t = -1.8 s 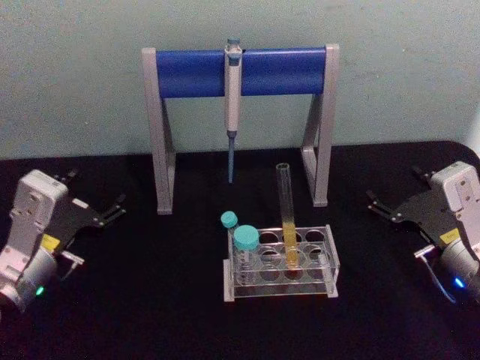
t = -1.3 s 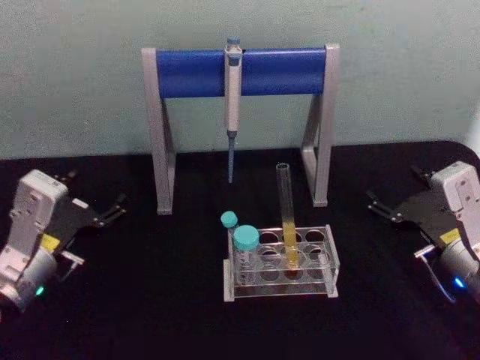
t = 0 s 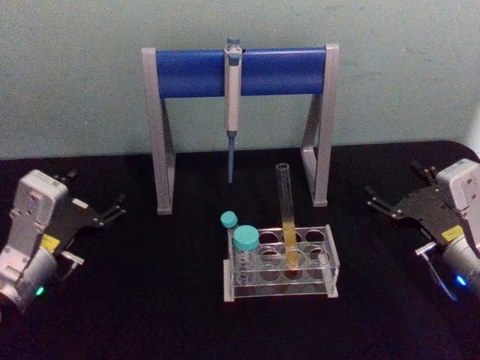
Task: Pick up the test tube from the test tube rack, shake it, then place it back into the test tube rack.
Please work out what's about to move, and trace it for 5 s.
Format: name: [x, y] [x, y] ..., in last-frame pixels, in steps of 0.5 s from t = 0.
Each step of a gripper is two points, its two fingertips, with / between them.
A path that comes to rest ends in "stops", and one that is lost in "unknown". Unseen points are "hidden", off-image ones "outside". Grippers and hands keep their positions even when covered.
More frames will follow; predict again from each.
glass test tube with yellow liquid: [288, 220] [288, 220] [288, 220] [288, 220] [288, 220] [288, 220] [288, 220] [288, 220] [290, 218] [292, 216] [293, 211]
robot's right gripper: [372, 188]/[414, 164] [346, 178]/[387, 151] [311, 192]/[346, 161] [283, 198]/[315, 168] [273, 199]/[303, 171] [270, 200]/[301, 172] [271, 199]/[301, 172] [274, 195]/[296, 175] [283, 189]/[291, 182] stops

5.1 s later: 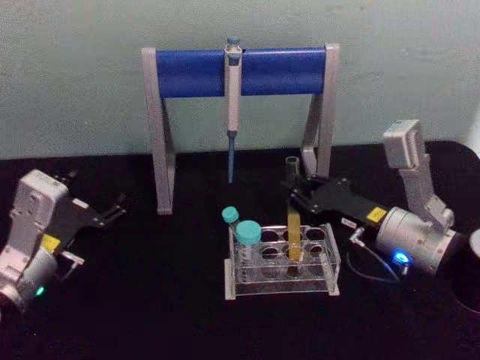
glass test tube with yellow liquid: [293, 209] [298, 190] [312, 155] [299, 157] [293, 182] [341, 173] [324, 158] [317, 169] [338, 173] [320, 153] [301, 165]
robot's right gripper: [286, 182]/[294, 176] [294, 159]/[302, 153] [312, 129]/[321, 122] [294, 132]/[302, 124] [289, 155]/[295, 146] [338, 154]/[345, 146] [328, 125]/[337, 119] [295, 142]/[302, 134] [336, 148]/[344, 139] [319, 123]/[329, 115] [292, 136]/[299, 128]

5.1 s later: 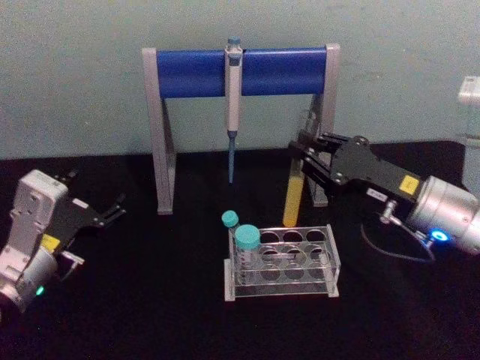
glass test tube with yellow liquid: [298, 169] [338, 164] [316, 146] [306, 165] [318, 171] [306, 176] [299, 187] [295, 197] [293, 206] [292, 213] [290, 219]
robot's right gripper: [295, 142]/[302, 133] [333, 138]/[341, 130] [320, 113]/[329, 106] [296, 138]/[303, 129] [317, 142]/[324, 133] [300, 151]/[308, 143] [294, 161]/[301, 153] [289, 173]/[296, 165] [286, 182]/[293, 174] [284, 188]/[291, 181] [282, 194]/[288, 187]

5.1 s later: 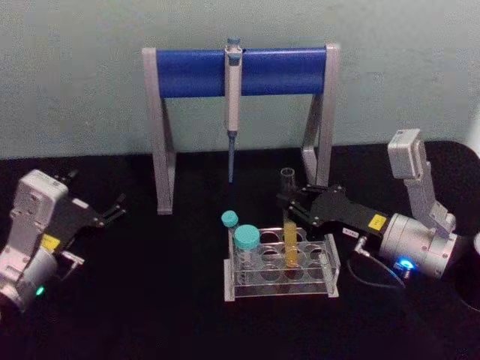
robot's right gripper: [282, 195]/[288, 187] [282, 195]/[288, 188] [280, 196]/[289, 186] [273, 203]/[294, 179] [272, 206]/[298, 175] [301, 161]/[336, 132] [353, 156]/[396, 140] [348, 202]/[388, 188] stops

